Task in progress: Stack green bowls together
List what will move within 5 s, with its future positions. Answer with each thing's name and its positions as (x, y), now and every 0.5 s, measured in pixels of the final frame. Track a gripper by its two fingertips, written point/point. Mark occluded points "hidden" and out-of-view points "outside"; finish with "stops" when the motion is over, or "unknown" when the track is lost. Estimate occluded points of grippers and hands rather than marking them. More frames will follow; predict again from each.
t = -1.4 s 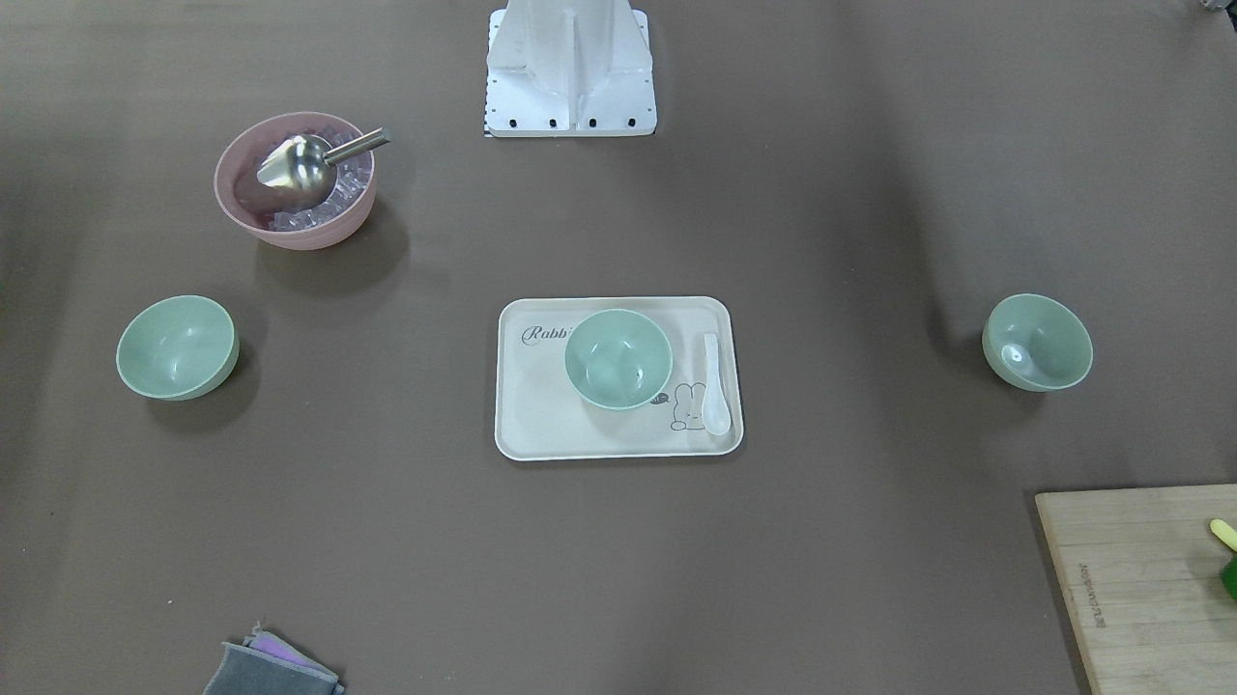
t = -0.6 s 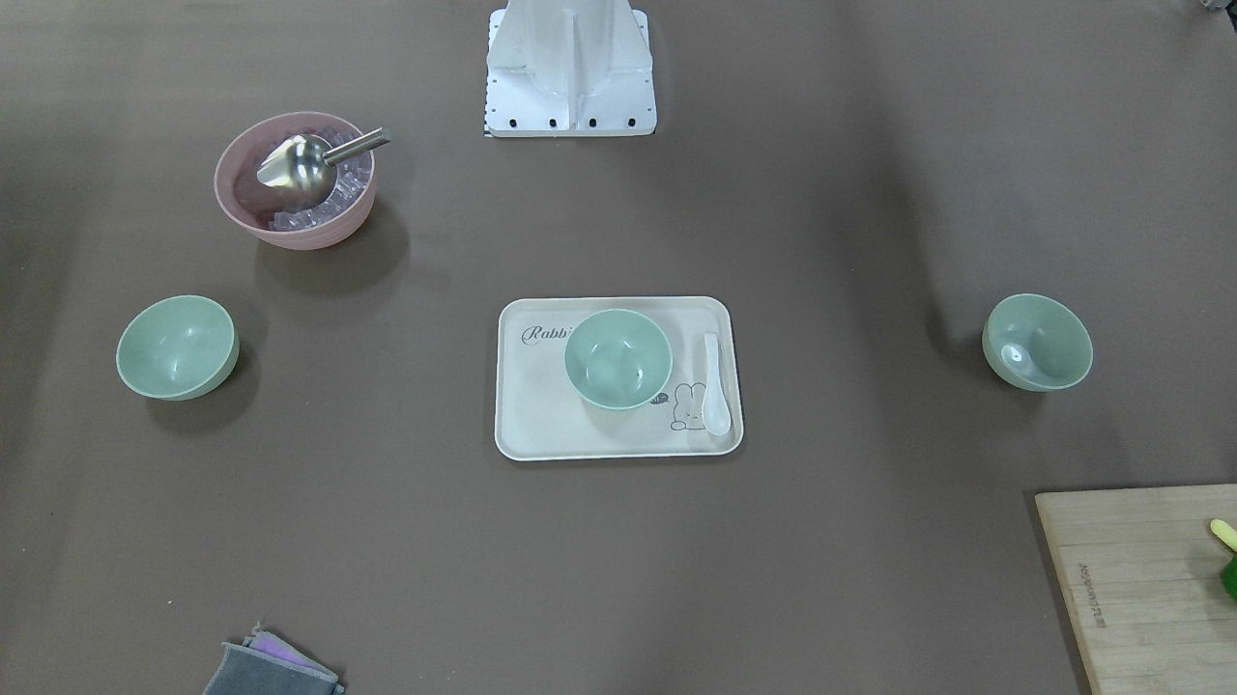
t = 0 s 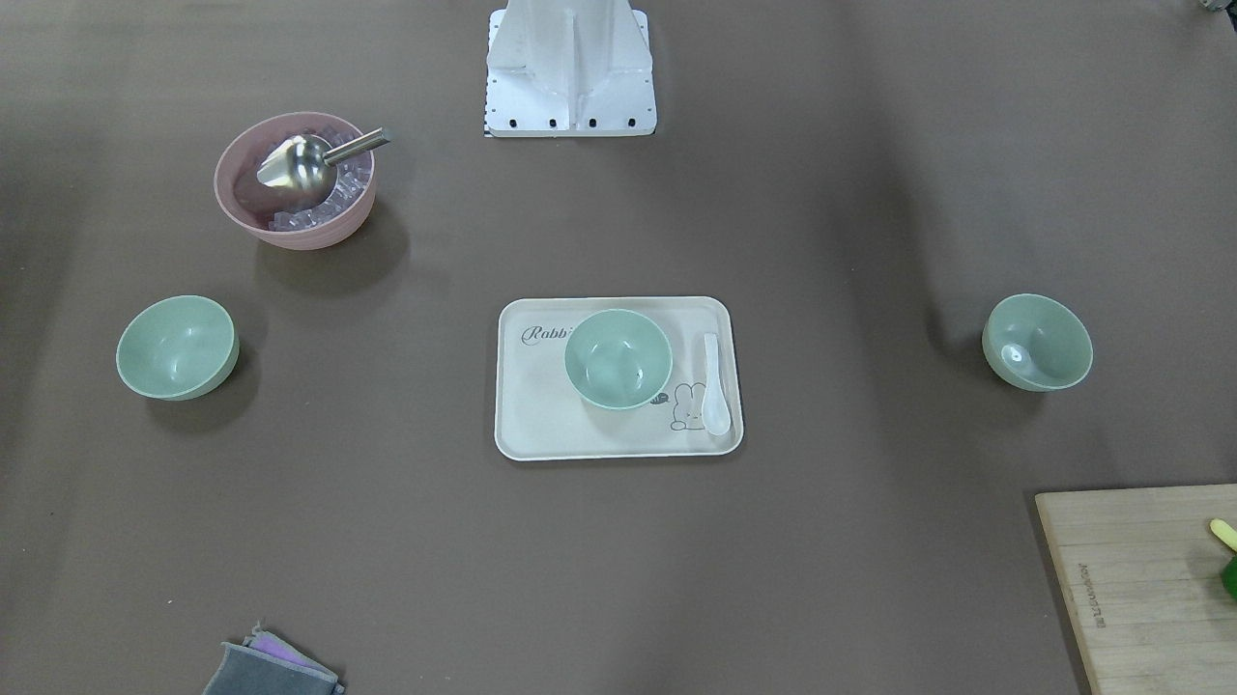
green bowl: (178, 347) (178, 347) (178, 347) (178, 347) (178, 347) (183, 347) (189, 347) (219, 350) (309, 358) (399, 367) (489, 359)
green bowl: (1036, 342) (1036, 342) (1036, 342) (1036, 342) (1036, 342) (1036, 342) (1036, 342) (1036, 342) (1036, 342) (1036, 342) (1010, 348)
robot's left gripper: outside outside outside outside outside/(1192, 272) outside/(1189, 274) outside/(1191, 276) outside/(1187, 302) (1158, 326)/(1093, 319) (1116, 346)/(1066, 340) (1075, 348)/(1071, 348)
robot's right gripper: outside outside outside outside (110, 349)/(33, 369) (171, 350)/(106, 365) (176, 350)/(128, 360) (170, 354)/(166, 355) (261, 370)/(257, 370) (387, 366)/(383, 366) (468, 362)/(464, 361)

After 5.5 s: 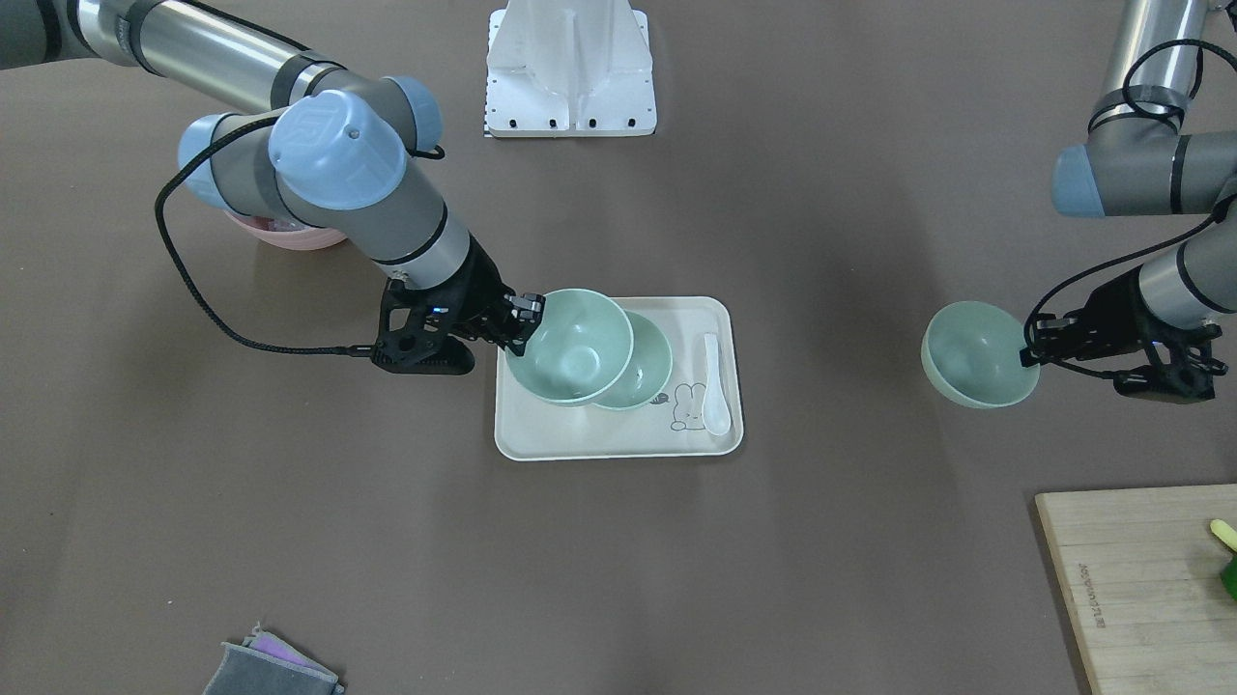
green bowl: (570, 347) (588, 349) (605, 351) (616, 352) stops
green bowl: (980, 355) (903, 347) (826, 338) (750, 331) (674, 325) (631, 342) (620, 349) stops
robot's left gripper: (1020, 359)/(1018, 359) (957, 345)/(955, 345) (872, 336)/(869, 336) (796, 327)/(793, 327) (712, 320)/(709, 320) (679, 334)/(673, 334) (723, 357)/(668, 356) (893, 361)/(828, 358) (1184, 352)/(1111, 329) outside outside
robot's right gripper: (527, 344)/(523, 344) (568, 343)/(565, 342) (576, 341)/(572, 341) (582, 345)/(549, 343) (486, 362)/(419, 360) (433, 370)/(366, 370) (424, 374)/(358, 374) (324, 401)/(257, 404) (91, 427)/(17, 439) outside outside

